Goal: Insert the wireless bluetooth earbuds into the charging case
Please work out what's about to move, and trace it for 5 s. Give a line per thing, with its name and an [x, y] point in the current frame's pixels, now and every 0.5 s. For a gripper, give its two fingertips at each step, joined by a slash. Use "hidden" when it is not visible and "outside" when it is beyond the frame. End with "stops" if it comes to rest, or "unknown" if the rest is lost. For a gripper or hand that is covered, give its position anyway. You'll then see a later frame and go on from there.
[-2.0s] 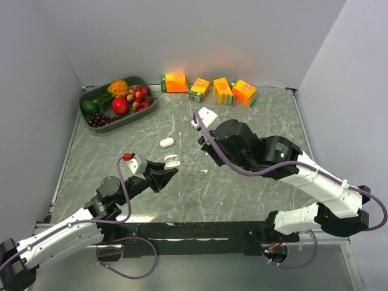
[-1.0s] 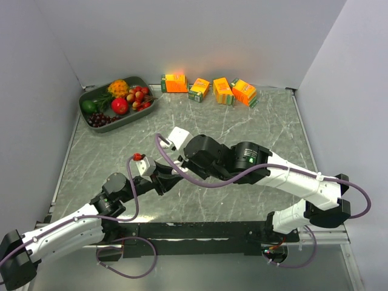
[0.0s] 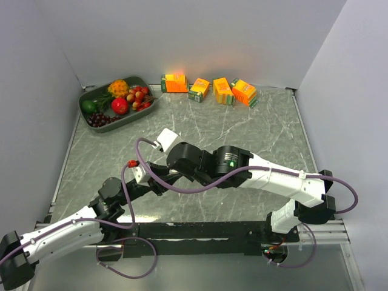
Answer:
open white charging case: hidden hidden hidden hidden hidden hidden hidden [177, 160] [173, 161] [169, 162] [168, 162]
robot's left gripper: [179, 167]/[182, 173] [180, 168]/[183, 173] [182, 169]/[185, 174] [183, 167]/[185, 173] [183, 167]/[186, 172] [184, 167]/[186, 171] [184, 166]/[186, 171] [180, 164]/[183, 168] [172, 163]/[175, 167] [171, 166]/[175, 170] [171, 166]/[174, 170]
robot's right gripper: [185, 164]/[188, 161] [184, 160]/[186, 157] [183, 160]/[186, 157] [185, 159]/[187, 157] [187, 160]/[189, 157] [188, 159]/[190, 157] [189, 158]/[192, 155] [200, 148]/[203, 146] [209, 164]/[211, 162] [206, 162]/[208, 160] [206, 160]/[208, 158]

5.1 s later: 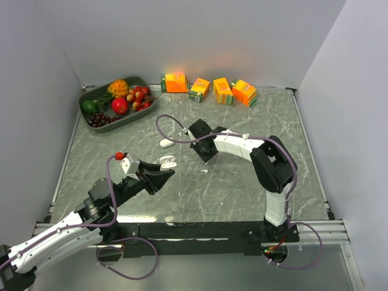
open white charging case: [168, 162] [168, 162] [168, 162] [167, 161] [166, 161] [167, 161] [167, 161] [169, 159] [171, 156] [172, 154] [174, 155]
white earbud: [207, 161] [207, 161] [207, 161] [207, 161] [207, 161] [208, 161] [210, 161] [210, 143] [205, 135] [191, 147] [186, 147]
robot's left gripper: [171, 166]/[174, 170] [171, 166]/[174, 171] [171, 166]/[174, 170] [169, 165]/[173, 168] [169, 165]/[173, 169] [169, 165]/[173, 169] [169, 165]/[173, 169] [169, 165]/[173, 169] [174, 159]/[178, 163] [176, 157]/[179, 162] [177, 158]/[181, 162]
robot's right gripper: [206, 160]/[209, 158] [204, 157]/[213, 150] [205, 152]/[215, 155] [202, 158]/[211, 163] [205, 159]/[212, 162] [208, 160]/[211, 162] [209, 159]/[212, 161] [212, 134]/[216, 134] [201, 137]/[204, 135] [188, 151]/[191, 149] [183, 148]/[186, 145]

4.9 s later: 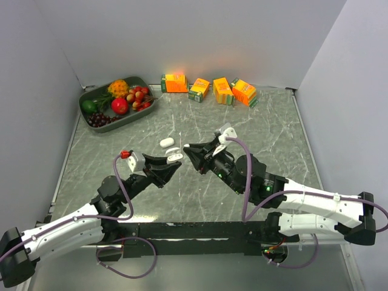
white earbud: [187, 146] [184, 148] [182, 150] [180, 151] [179, 152] [180, 152] [180, 152] [181, 152] [189, 186] [191, 217] [187, 221]
robot's right gripper: [185, 147]/[188, 145] [180, 149]/[183, 147] [180, 151]/[183, 149] [178, 153]/[181, 150] [178, 153]/[181, 151] [178, 154]/[181, 151] [179, 153]/[182, 151] [179, 153]/[183, 150] [177, 155]/[185, 150] [184, 152]/[194, 146] [218, 145]/[229, 146]

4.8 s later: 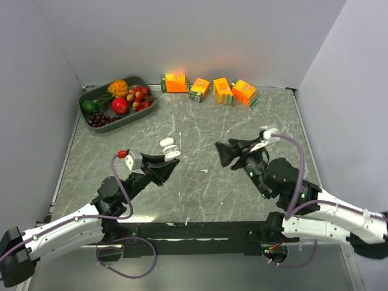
open white charging case: [172, 152] [166, 154] [163, 156] [160, 155] stops
white earbud: [204, 172] [204, 172] [204, 172] [204, 172] [205, 170] [207, 168] [207, 166] [207, 166] [207, 166] [207, 166] [208, 162]
robot's left gripper: [175, 155]/[178, 159] [170, 157]/[173, 160] [166, 159]/[170, 162] [163, 159]/[167, 162] stops
robot's right gripper: [214, 142]/[227, 139] [209, 167]/[219, 168] [203, 170]/[212, 175] [201, 168]/[208, 173] [204, 170]/[207, 171] [208, 165]/[212, 164] [201, 169]/[211, 164] [203, 161]/[212, 165] [206, 162]/[213, 168] [207, 165]/[211, 168] [207, 165]/[210, 167]

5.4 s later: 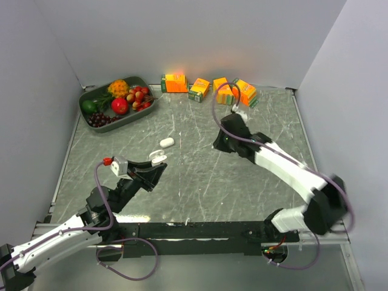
open white charging case: [158, 156] [166, 156] [174, 154] stops
white earbud: [214, 146] [204, 144] [193, 151] [186, 149] [178, 153] [177, 153] [176, 153] [176, 153] [176, 154] stops
robot's left gripper: [162, 160]/[166, 163] [169, 159]/[173, 163] [177, 157]/[181, 161] stops
robot's right gripper: [215, 145]/[218, 145] [205, 143]/[207, 141] [192, 151]/[195, 148] [186, 149]/[188, 146] [178, 154]/[181, 151] [176, 154]/[178, 152] [174, 154]/[177, 151] [175, 154]/[178, 152] [175, 155]/[178, 152] [173, 158]/[179, 153] [184, 154]/[197, 144]

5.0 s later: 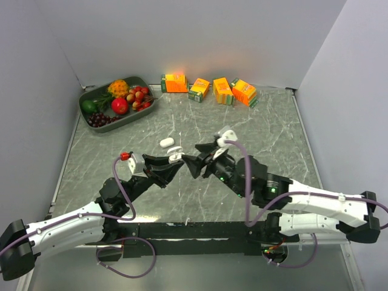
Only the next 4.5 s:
open white charging case: [176, 154] [159, 152] [146, 152] [135, 150] [133, 151] [132, 151] [132, 152] [144, 150] [156, 149] [168, 146]
white earbud: [187, 221] [187, 221] [187, 221] [187, 221] [187, 221] [187, 221] [187, 222] [191, 197] [195, 169] [199, 145]
white earbud: [176, 156] [159, 155] [147, 154] [136, 153] [134, 153] [134, 154] [133, 154] [145, 153] [157, 151] [168, 149]
robot's left gripper: [179, 156]/[183, 161] [160, 154]/[164, 158] [150, 154]/[155, 157] [140, 152]/[145, 155] [138, 154]/[142, 156] [137, 154]/[142, 156] [138, 154]/[142, 156] [138, 154]/[142, 156] [148, 152]/[153, 154] [170, 149]/[175, 152]
robot's right gripper: [182, 155]/[195, 145] [198, 183]/[210, 178] [190, 212]/[202, 207] [185, 209]/[197, 210] [181, 217]/[191, 218] [183, 220]/[192, 221] [186, 220]/[189, 221] [188, 213]/[191, 213] [192, 165]/[194, 165] [198, 146]/[200, 145]

